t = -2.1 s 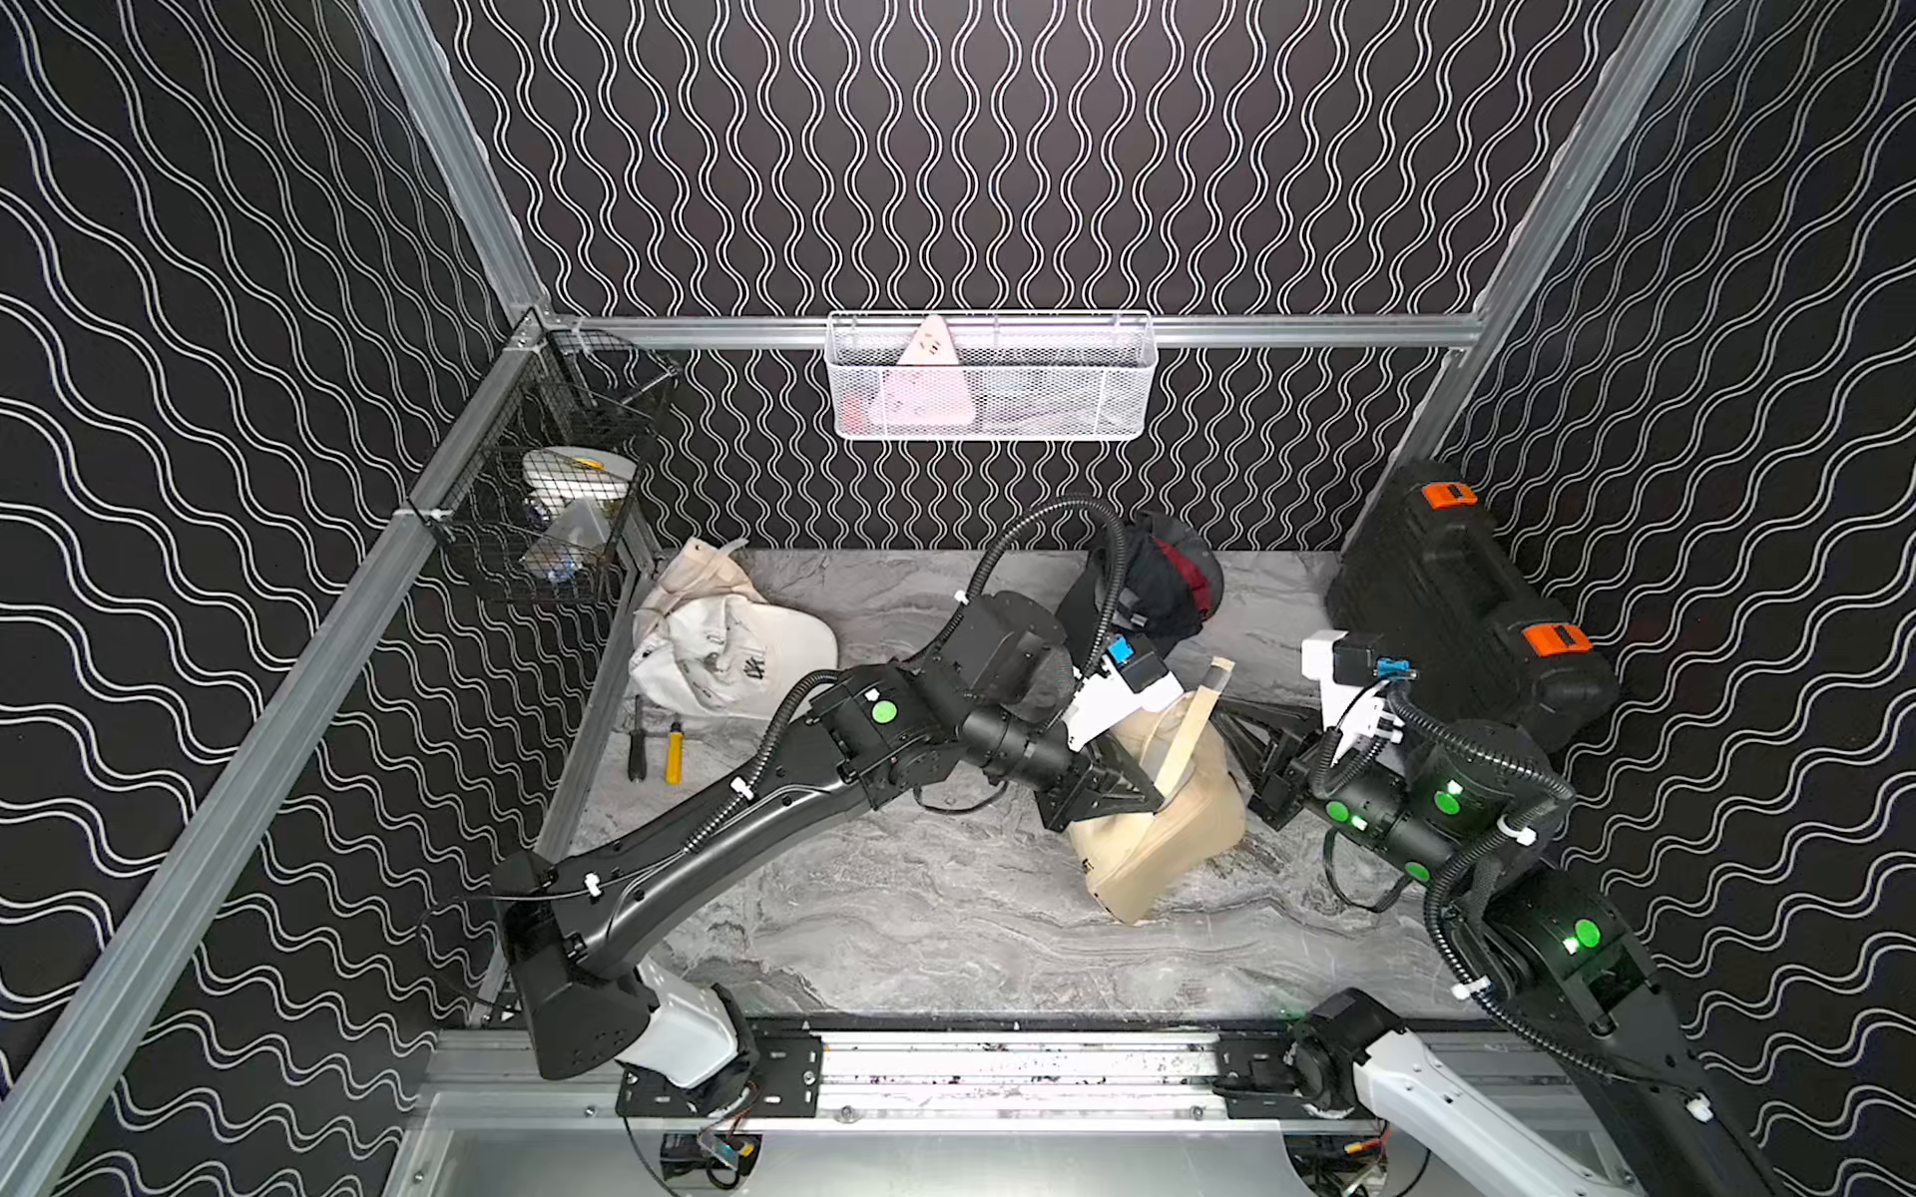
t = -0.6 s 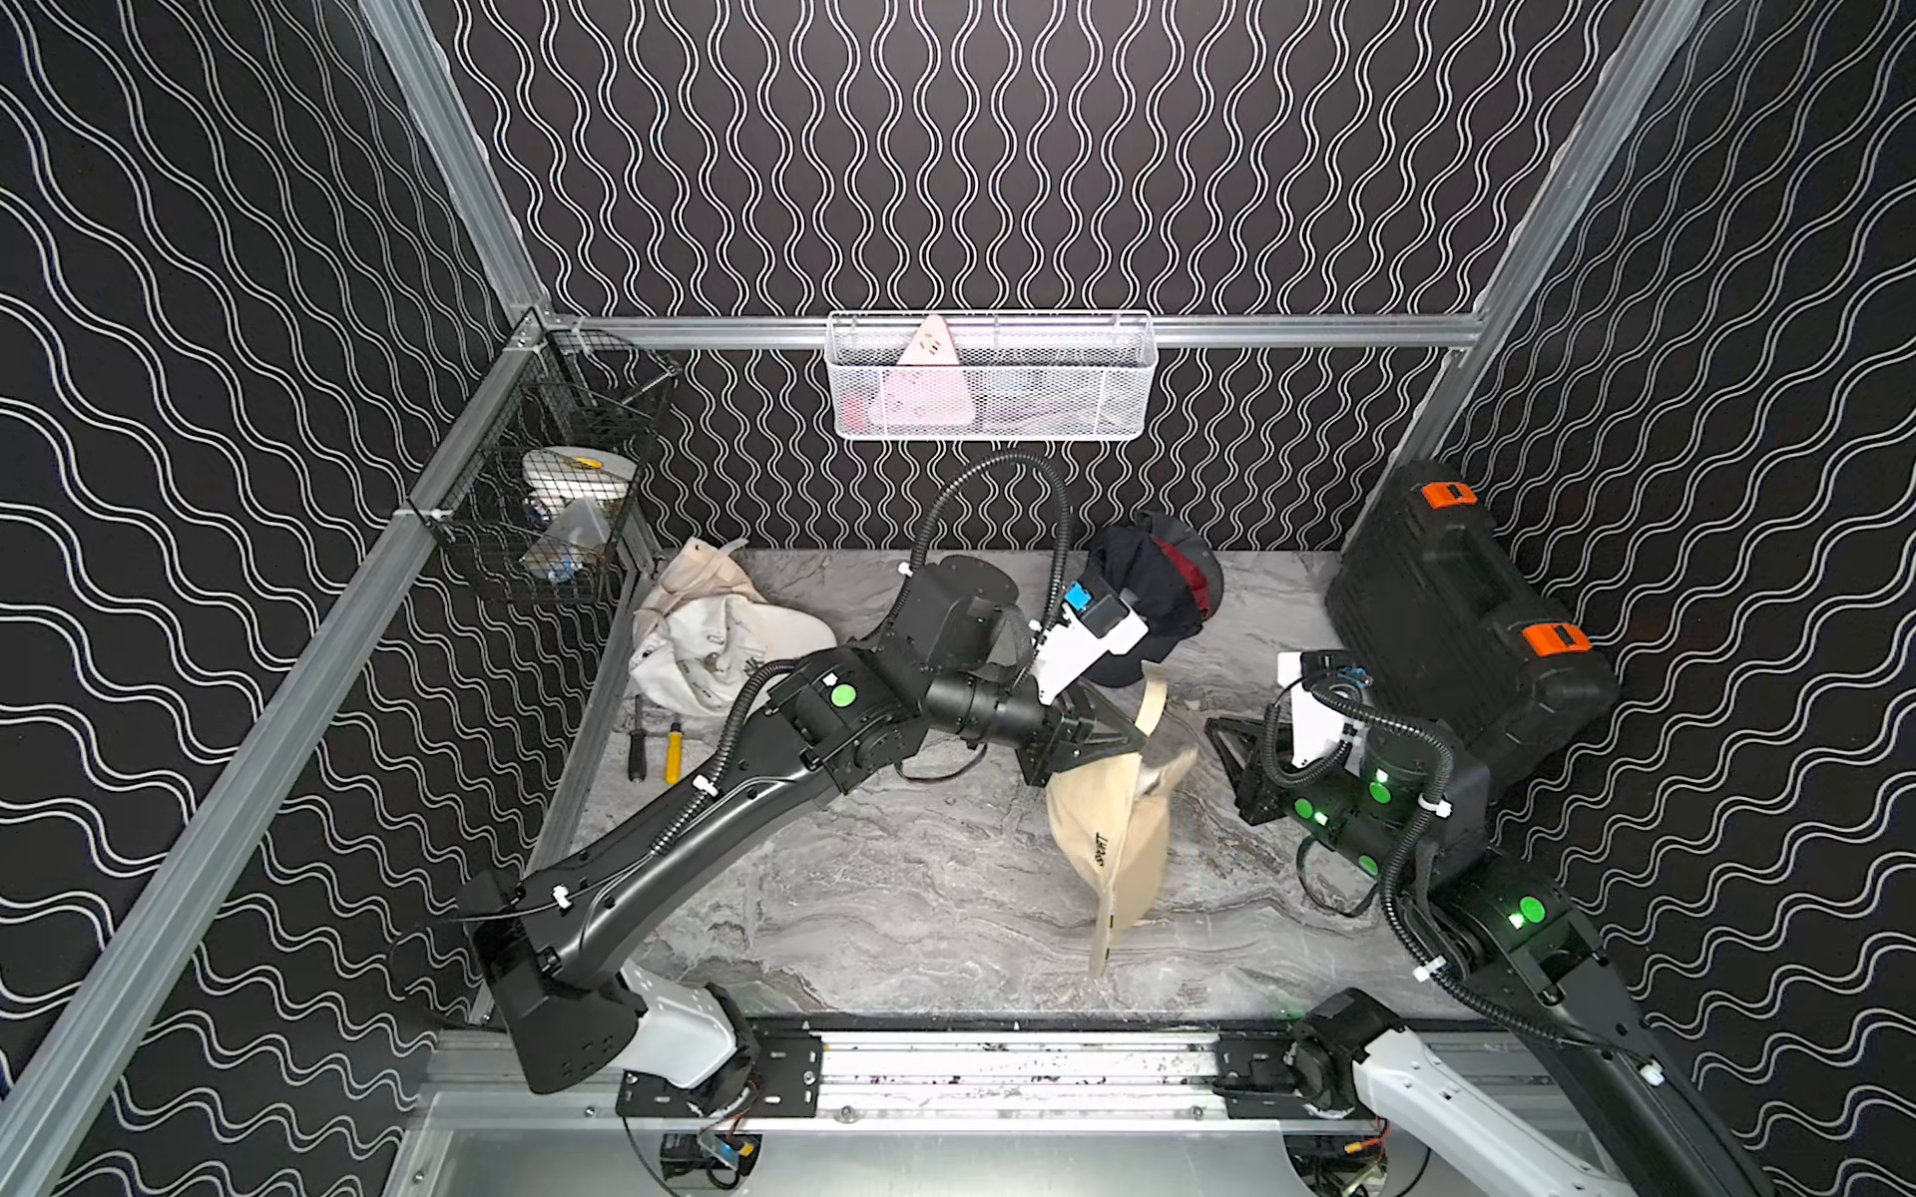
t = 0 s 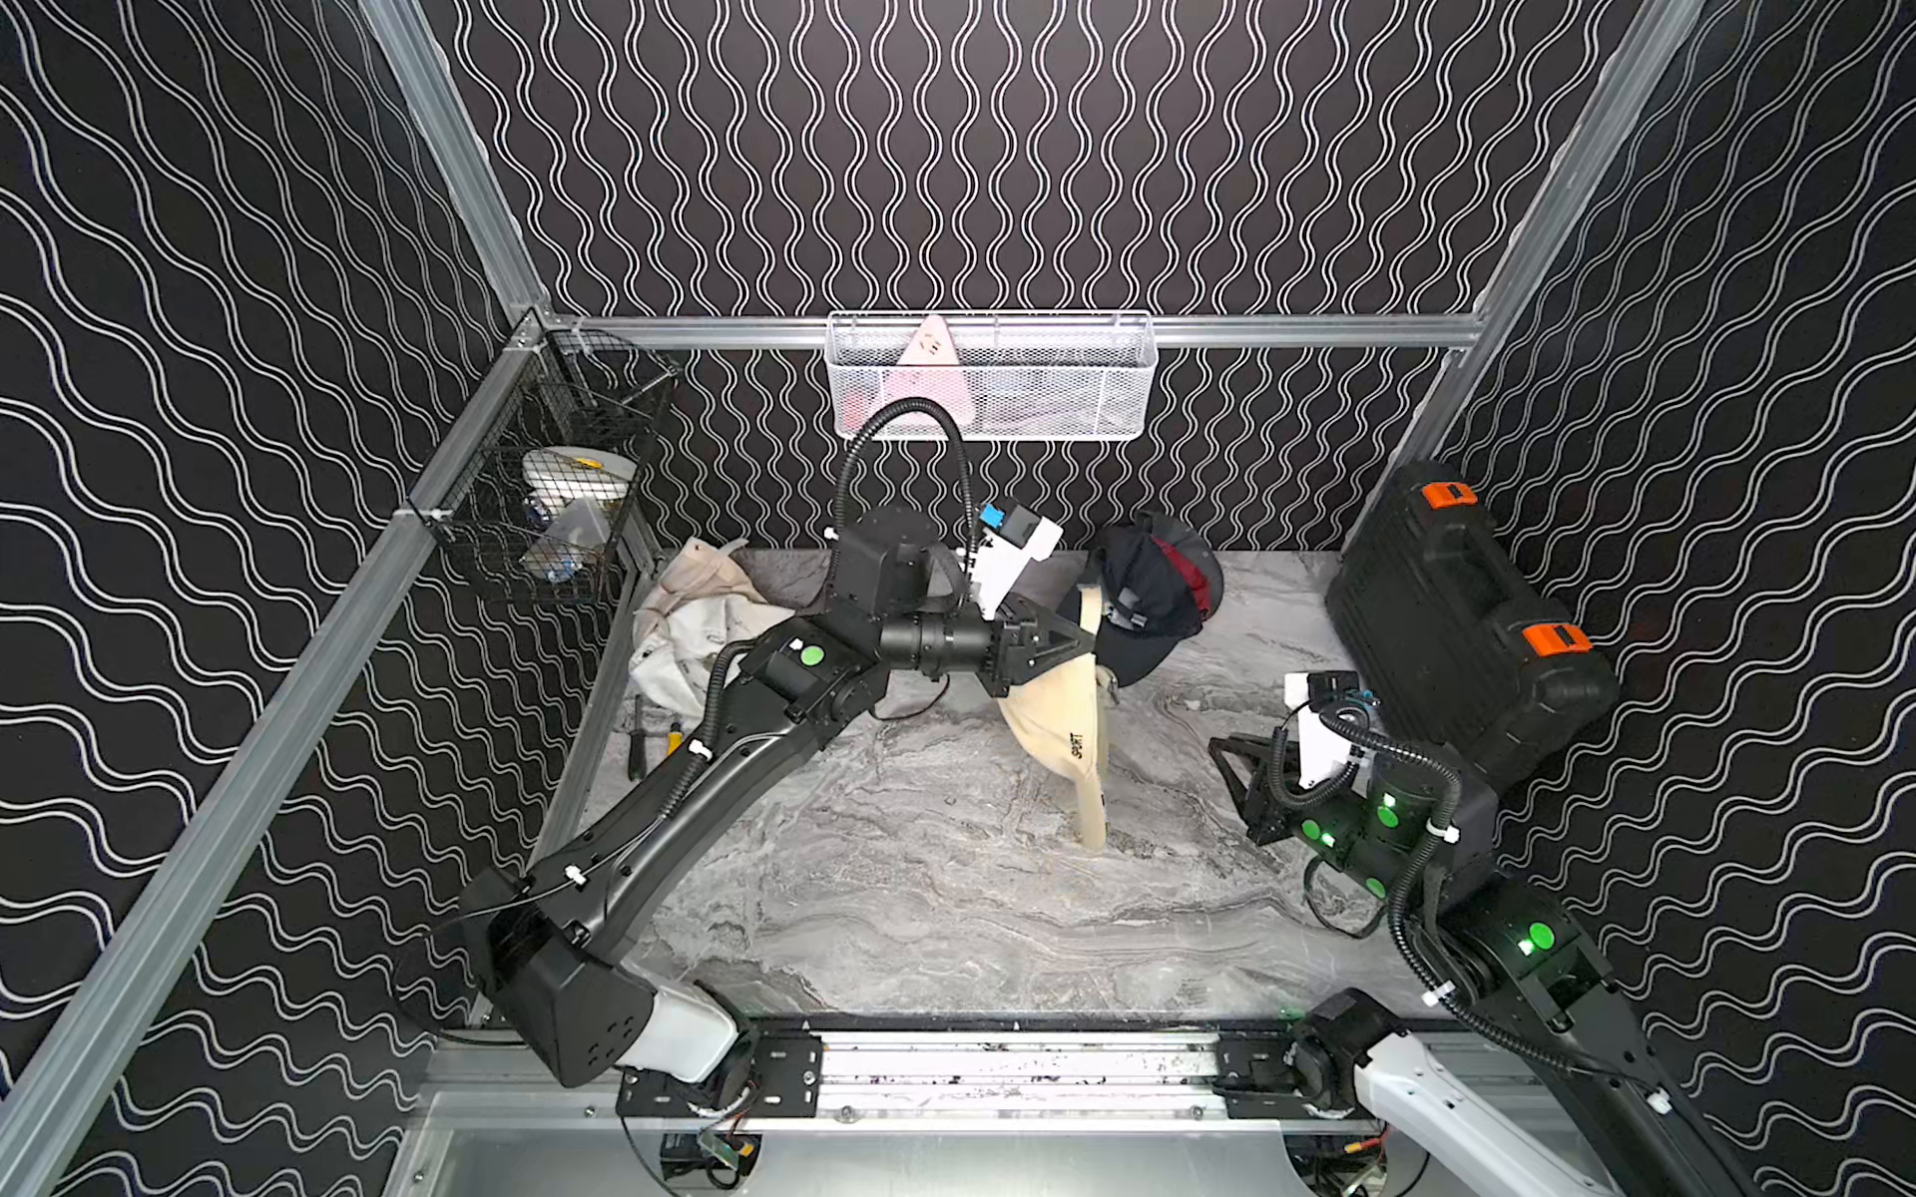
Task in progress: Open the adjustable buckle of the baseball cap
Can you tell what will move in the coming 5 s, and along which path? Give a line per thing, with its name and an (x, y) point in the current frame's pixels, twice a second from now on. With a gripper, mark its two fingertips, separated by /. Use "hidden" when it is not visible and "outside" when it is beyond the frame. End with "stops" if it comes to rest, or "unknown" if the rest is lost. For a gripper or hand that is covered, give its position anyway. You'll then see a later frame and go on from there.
beige baseball cap: (1057, 712) (982, 673) (920, 605) (874, 588) (840, 562) (815, 570) (788, 582) (784, 594) (813, 629) (832, 661) (832, 659)
robot's left gripper: (1088, 638)/(1090, 640) (1013, 566)/(1014, 566) (918, 513)/(920, 512) (870, 478)/(872, 477) (828, 466)/(830, 465) (792, 470)/(794, 468) (762, 497)/(764, 496) (727, 526)/(764, 497) (762, 503)/(821, 483) (866, 518)/(923, 512) (985, 572)/(1035, 576)
robot's right gripper: (1214, 739)/(1232, 735) (1216, 743)/(1234, 739) (1220, 748)/(1240, 744) (1221, 748)/(1241, 744) (1228, 749)/(1247, 746) (1230, 751)/(1251, 748) (1228, 751)/(1249, 747) (1225, 751)/(1246, 747) (1227, 753)/(1249, 749) (1226, 753)/(1250, 749) (1247, 758)/(1275, 756)

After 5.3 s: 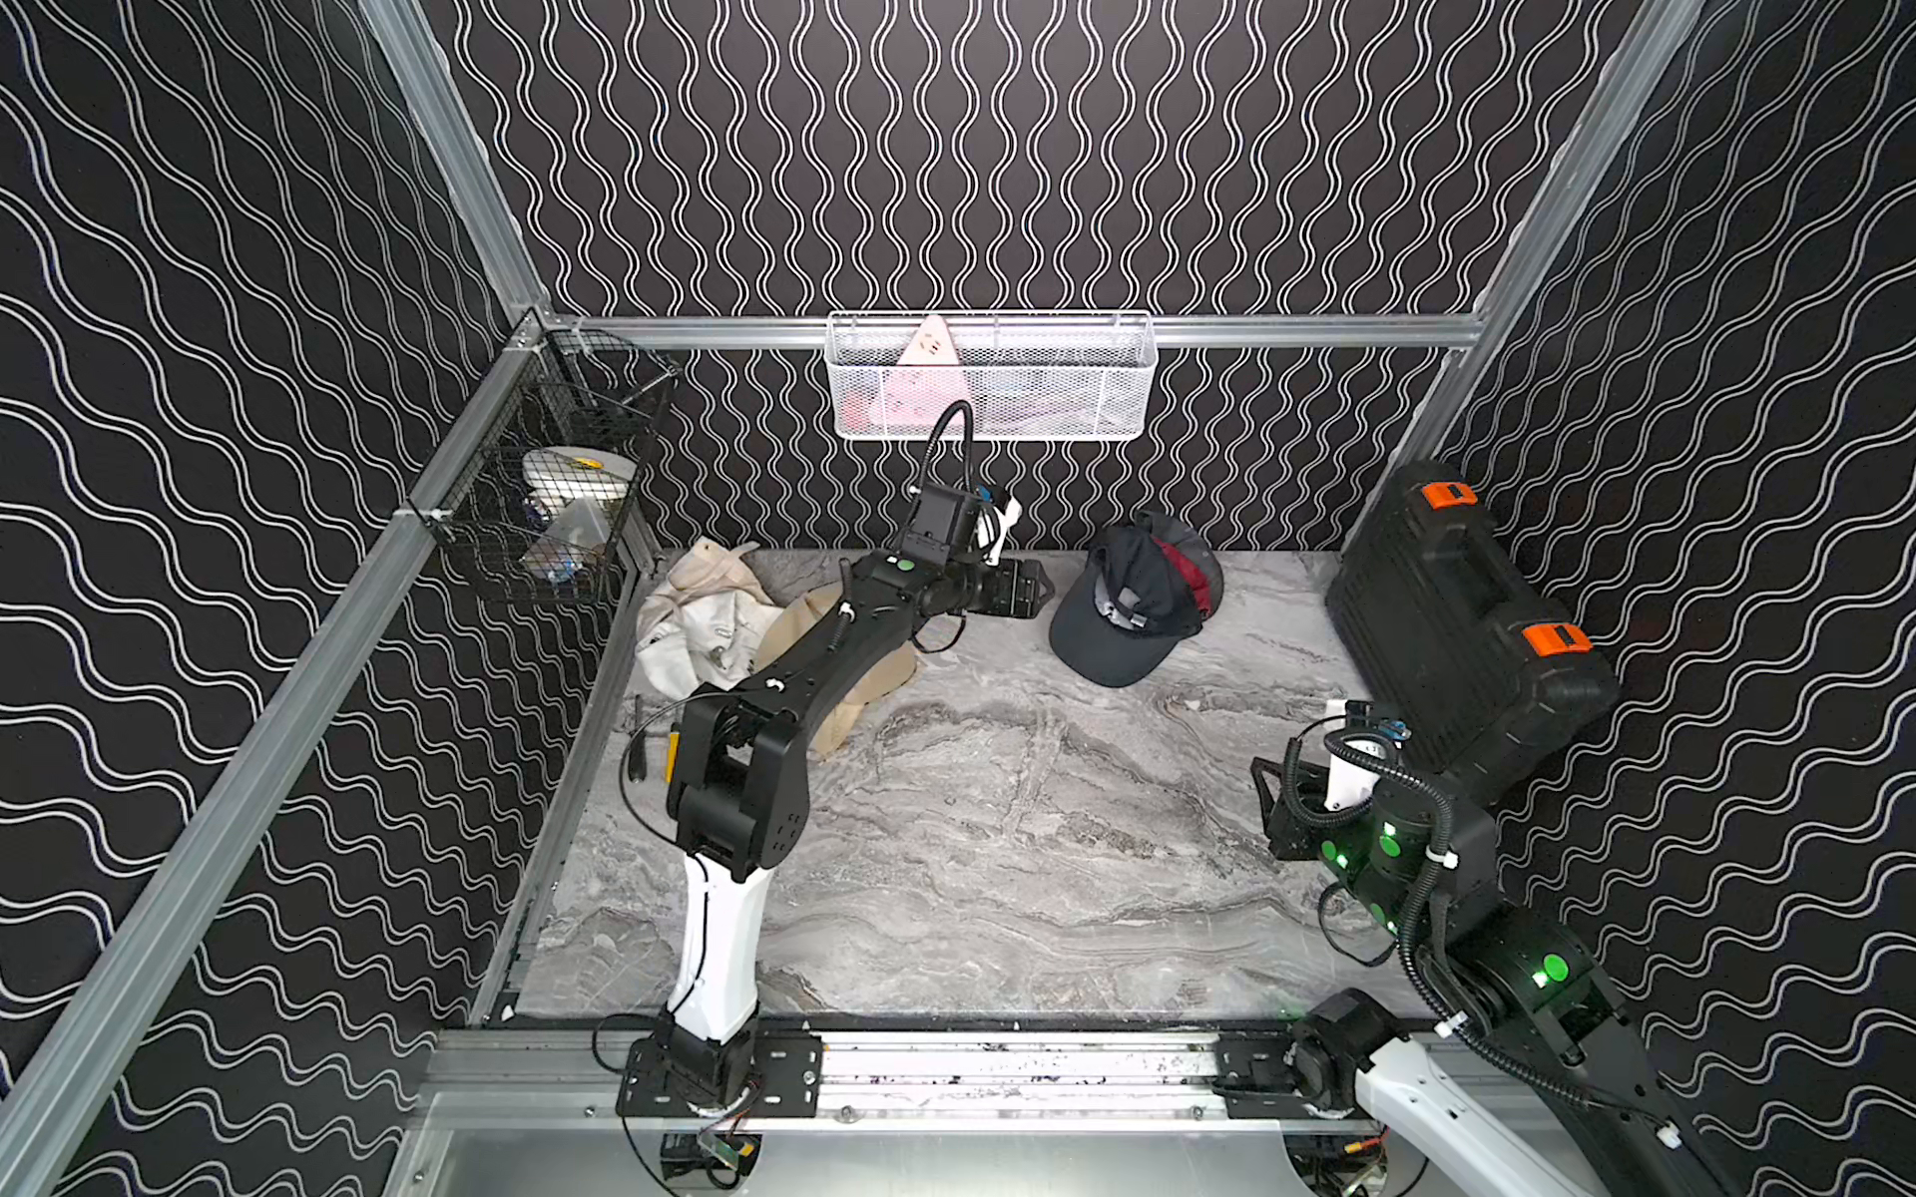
navy baseball cap: (1126, 604) (1126, 604) (1129, 606) (1130, 606) (1142, 625) (1147, 689) (1141, 749) (1112, 781) (1071, 795) (1051, 789) (1041, 785)
robot's left gripper: (1005, 585)/(1053, 590) (1034, 604)/(1079, 608) (1055, 612)/(1085, 614) (1076, 608)/(1079, 608) (1091, 619)/(1094, 619) (1072, 721)/(1076, 724) (1062, 775)/(1066, 778) (1048, 820)/(1051, 823) (993, 827)/(997, 830) (978, 819)/(981, 822) (968, 824)/(972, 827)
robot's right gripper: (1257, 759)/(1287, 759) (1253, 762)/(1286, 762) (1250, 765)/(1285, 765) (1251, 762)/(1288, 762) (1258, 760)/(1296, 761) (1260, 759)/(1298, 760) (1264, 761)/(1302, 761) (1254, 753)/(1295, 754) (1178, 750)/(1221, 744) (1135, 770)/(1171, 759) (1104, 782)/(1131, 774)

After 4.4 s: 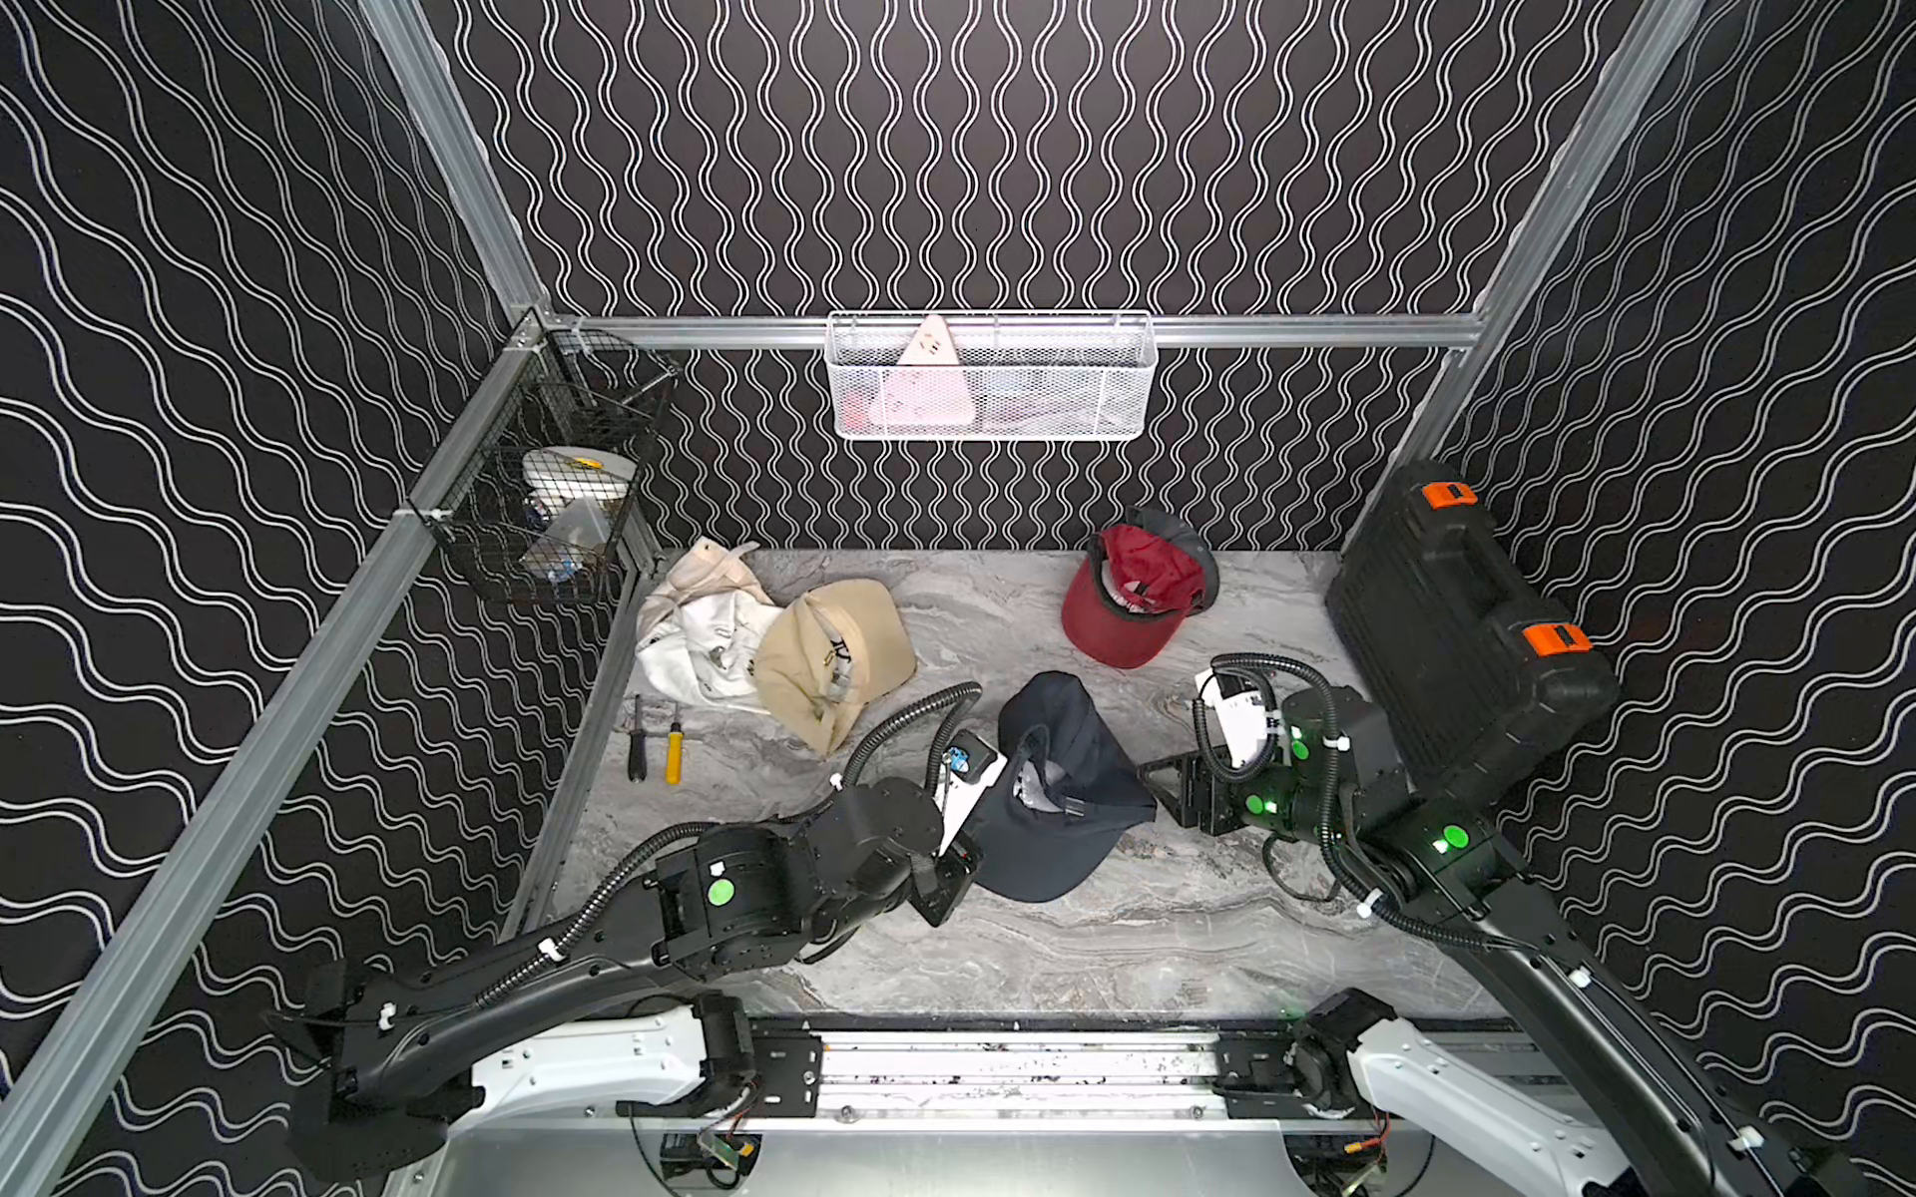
robot's left gripper: (980, 822)/(983, 825) (970, 820)/(973, 824) (968, 826)/(971, 829) (963, 822)/(966, 826) (937, 801)/(984, 843) (971, 785)/(1023, 834) (1037, 760)/(1094, 812) (1068, 748)/(1105, 778) (1071, 757)/(1074, 760) (1054, 763)/(1057, 765) (1030, 759)/(1033, 760)
robot's right gripper: (1140, 768)/(1177, 755) (1111, 781)/(1142, 773) (1094, 780)/(1101, 778) (1105, 770)/(1105, 770) (1117, 752)/(1117, 752) (1114, 753)/(1114, 753) (1109, 754)/(1109, 754) (1111, 759)/(1111, 759) (1113, 758)/(1114, 758) (1122, 744)/(1122, 744) (1127, 737)/(1128, 736)

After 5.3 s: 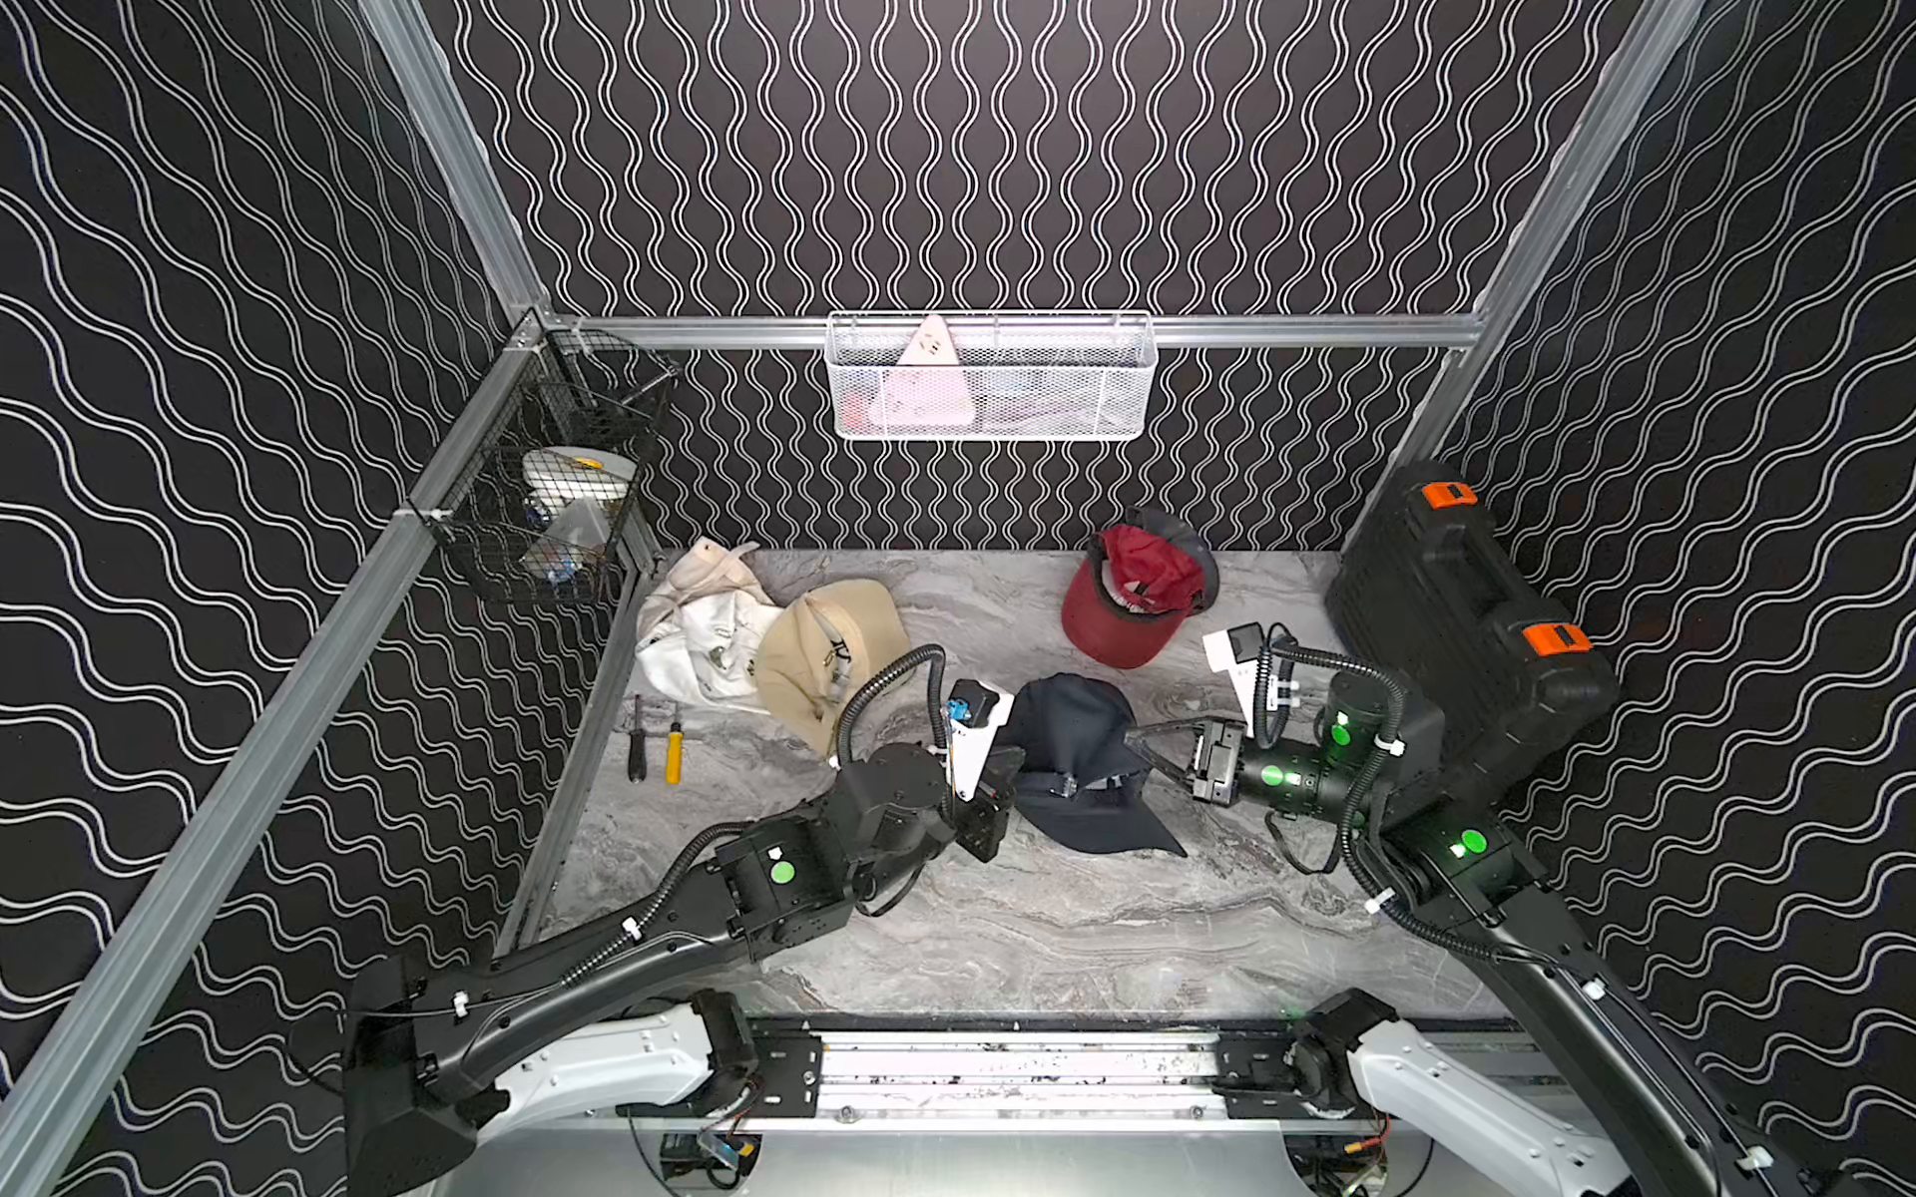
navy baseball cap: (1078, 766) (1078, 763) (1093, 715) (1080, 721) stops
robot's left gripper: (1019, 755)/(1021, 757) (988, 746)/(1037, 777) (969, 747)/(1019, 789) (989, 752)/(1045, 805) (1023, 736)/(1078, 789) (1053, 743)/(1075, 764) (1064, 743)/(1074, 753) (1066, 747)/(1068, 749) (1060, 742)/(1077, 759) (1063, 740)/(1079, 756) (1067, 741)/(1070, 744)
robot's right gripper: (1128, 734)/(1129, 734) (1127, 723)/(1127, 723) (1140, 677)/(1140, 677) stops

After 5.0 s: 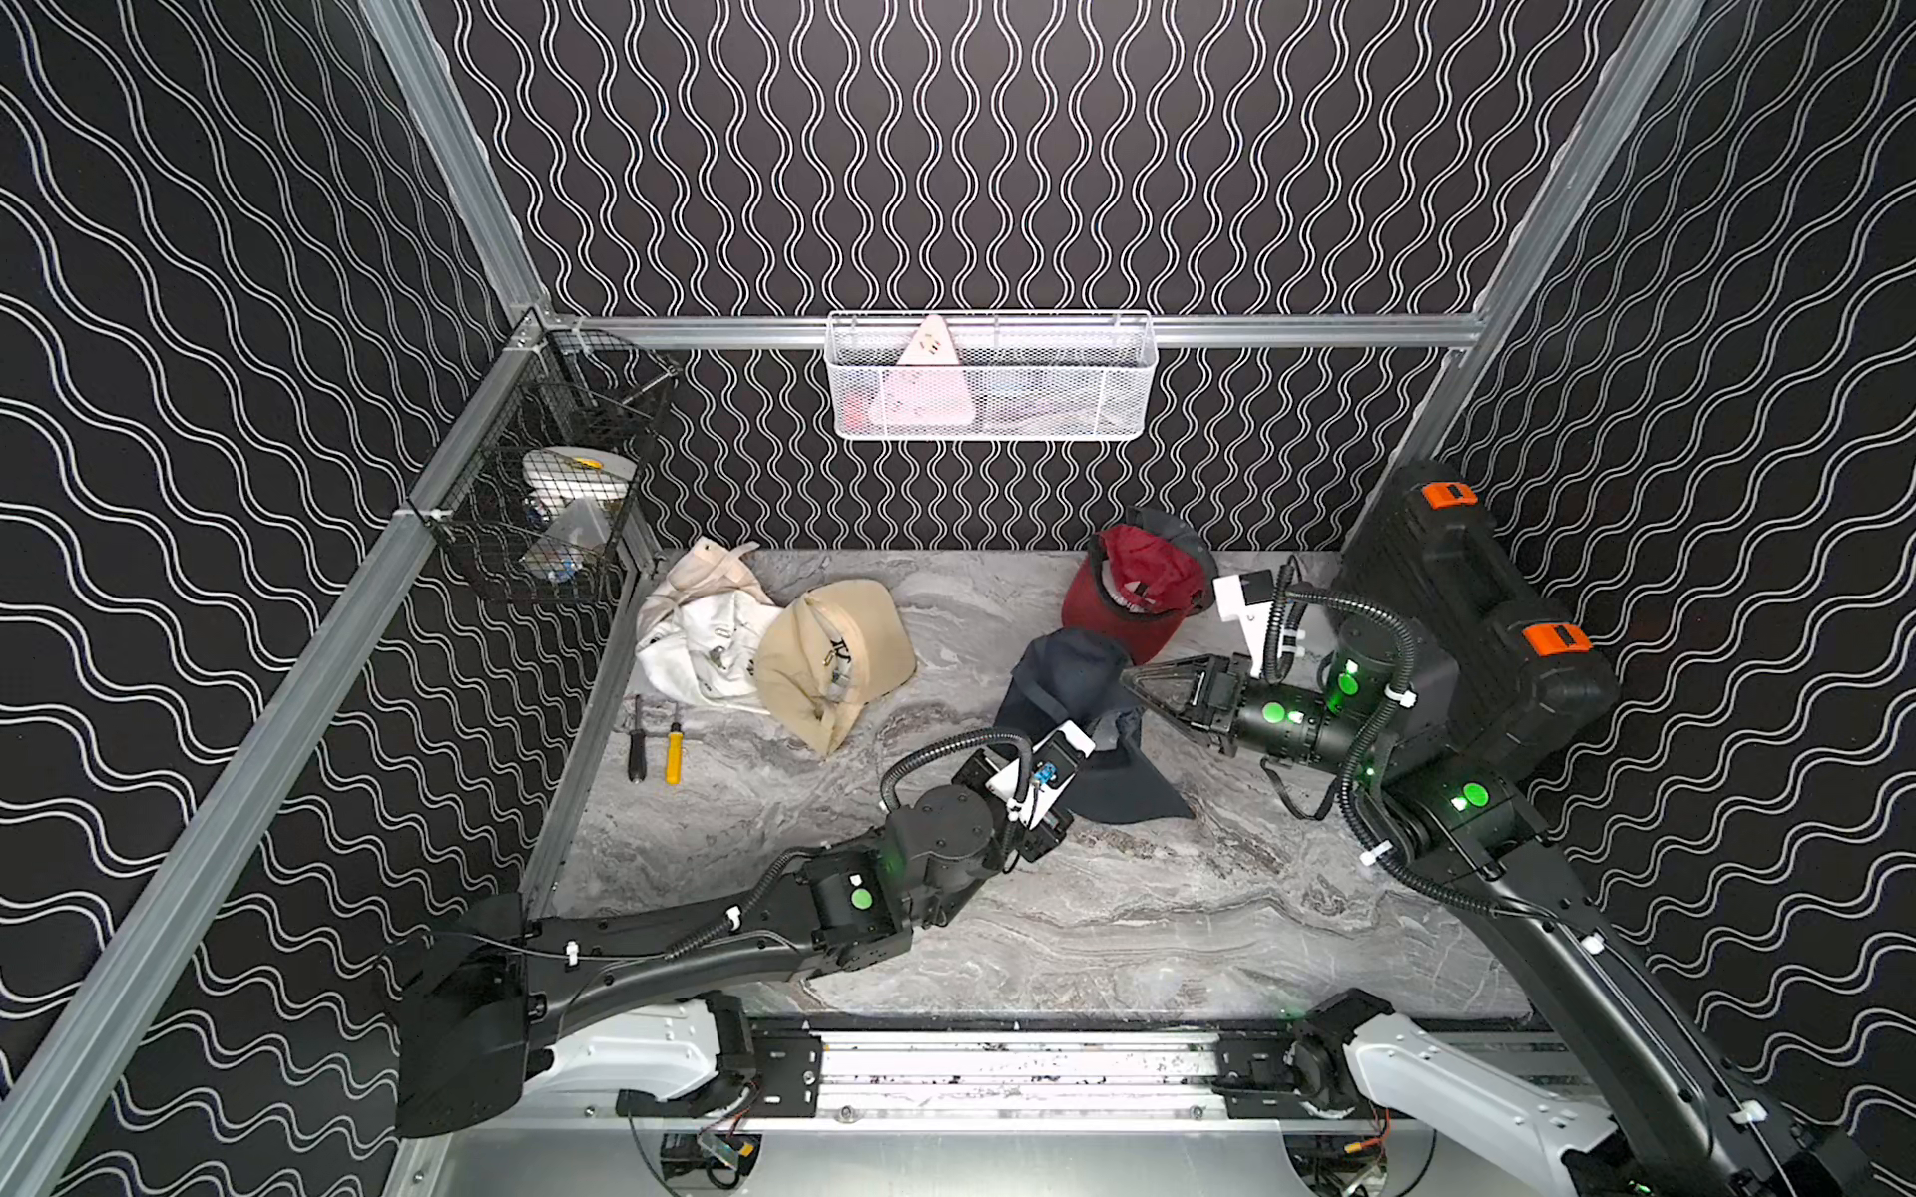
navy baseball cap: (1081, 730) (1090, 718) (1069, 770) (1042, 813) (1057, 806) (1060, 799) (1039, 787) (1051, 796) (1063, 803) (1083, 806) (1093, 809)
robot's left gripper: (1067, 741)/(1070, 744) (1063, 722)/(1066, 724) (1062, 719)/(1064, 722) (1063, 716)/(1066, 718) (1072, 706)/(1075, 708) (1070, 707)/(1072, 710) (1063, 703)/(1065, 706) (1078, 713)/(1081, 716) (1096, 725)/(1098, 728) (1109, 732)/(1112, 735) (1125, 732)/(1128, 735)
robot's right gripper: (1125, 675)/(1125, 675) (1152, 669)/(1153, 669) (1154, 686)/(1173, 684) (1169, 710)/(1190, 698) (1135, 771)/(1154, 746) (1088, 774)/(1115, 744) (1060, 759)/(1088, 730) (1078, 742)/(1093, 728) (1103, 728)/(1106, 726) (1122, 730)/(1125, 728) (1141, 730)/(1143, 728)

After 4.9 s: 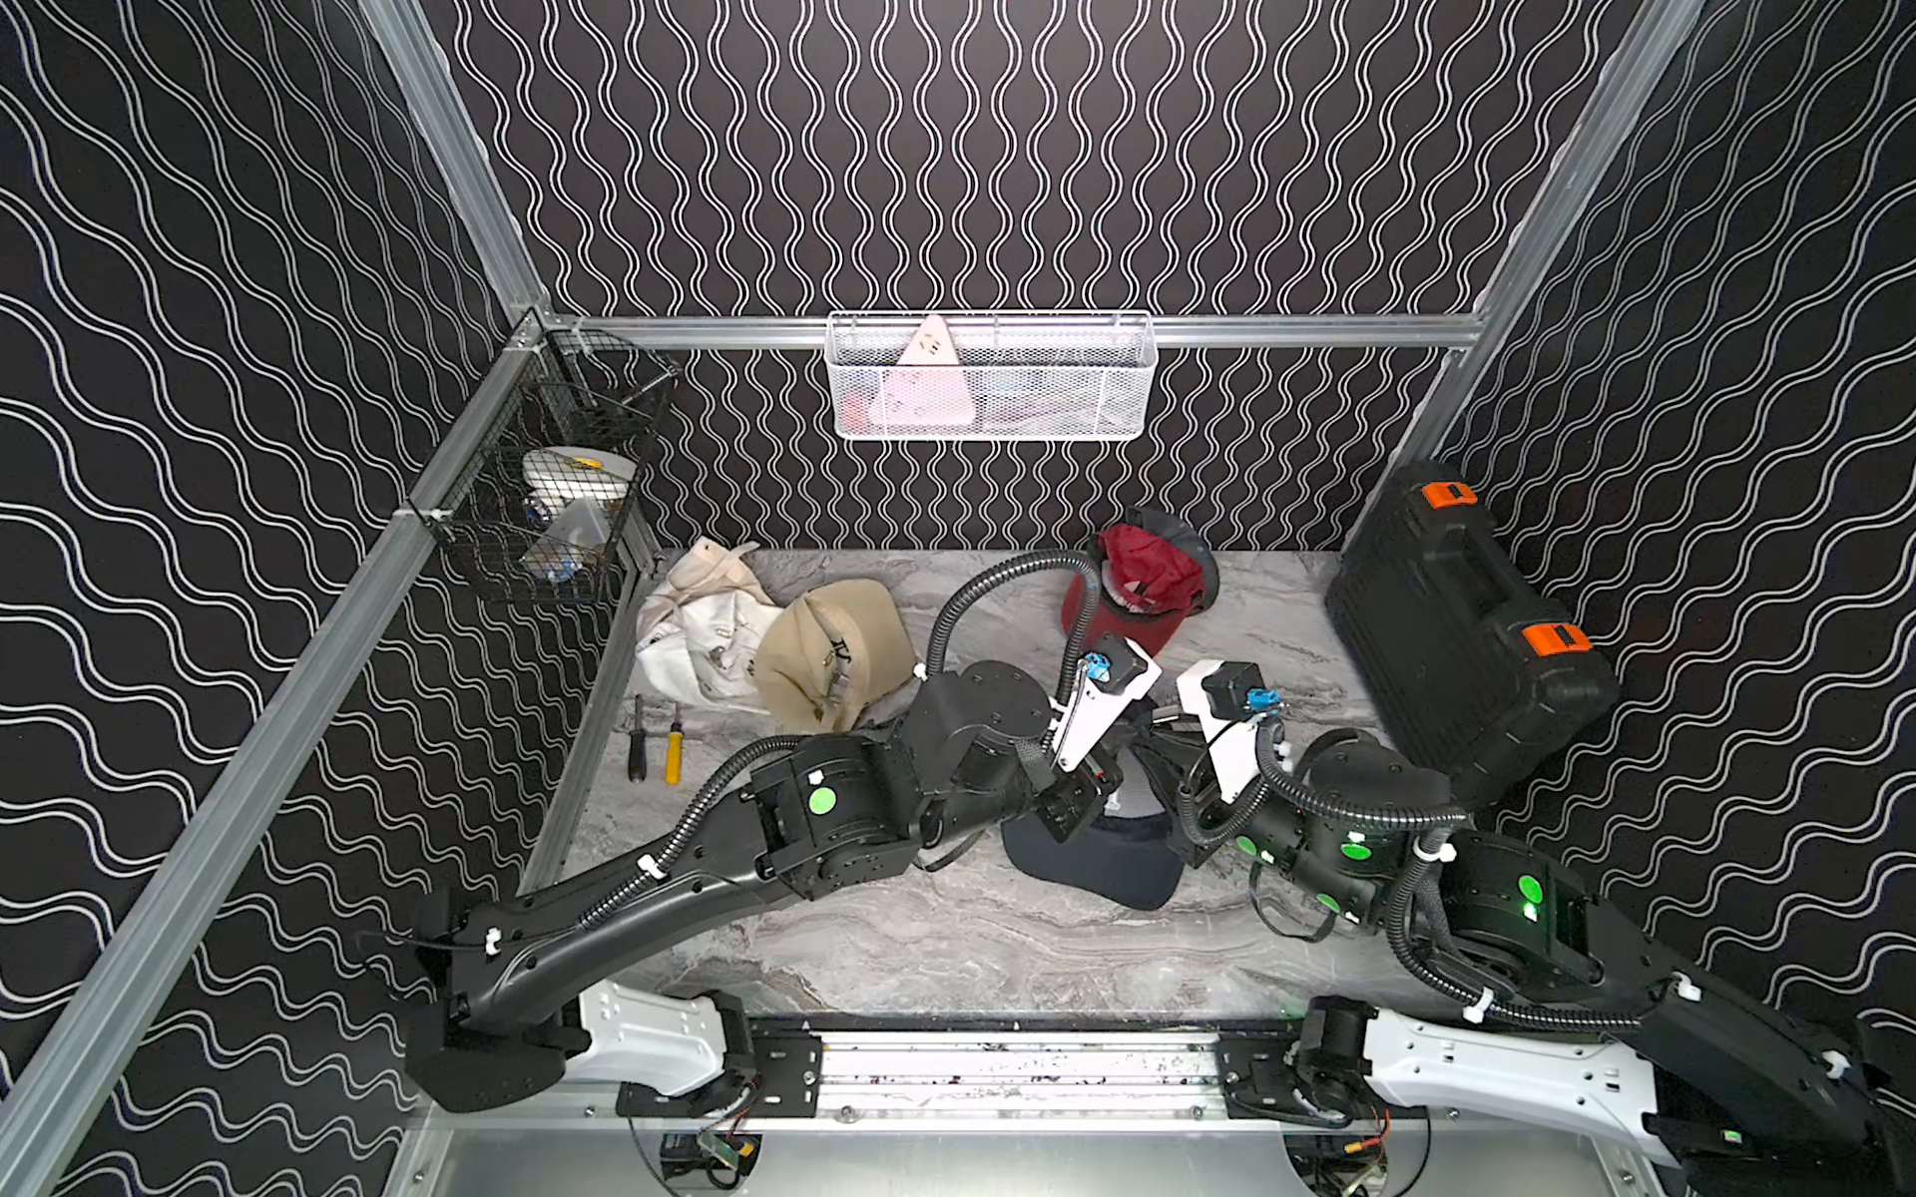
navy baseball cap: (1093, 808) (1093, 811) (1106, 828) (1127, 831) (1155, 825) (1183, 819) (1203, 806) (1134, 842) (1082, 887) (1090, 902) (1098, 905)
robot's left gripper: (1123, 733)/(1126, 736) (1121, 737)/(1123, 740) (1122, 742)/(1125, 745) (1140, 749)/(1142, 753) (1138, 754)/(1140, 757) (1136, 748)/(1138, 751) (1027, 751)/(1028, 753) (1039, 733)/(1060, 763) (1064, 773)/(1087, 821) (1087, 788)/(1107, 836) (1120, 817)/(1121, 819)
robot's right gripper: (1139, 730)/(1141, 728) (1138, 738)/(1141, 736) (1143, 758)/(1146, 755) (1169, 776)/(1172, 772) (1171, 804)/(1172, 801) (1185, 783)/(1187, 781) (1274, 735)/(1276, 733) (1130, 802)/(1133, 798) (1105, 836)/(1106, 833) (1113, 854)/(1114, 852) (1120, 867)/(1121, 864)

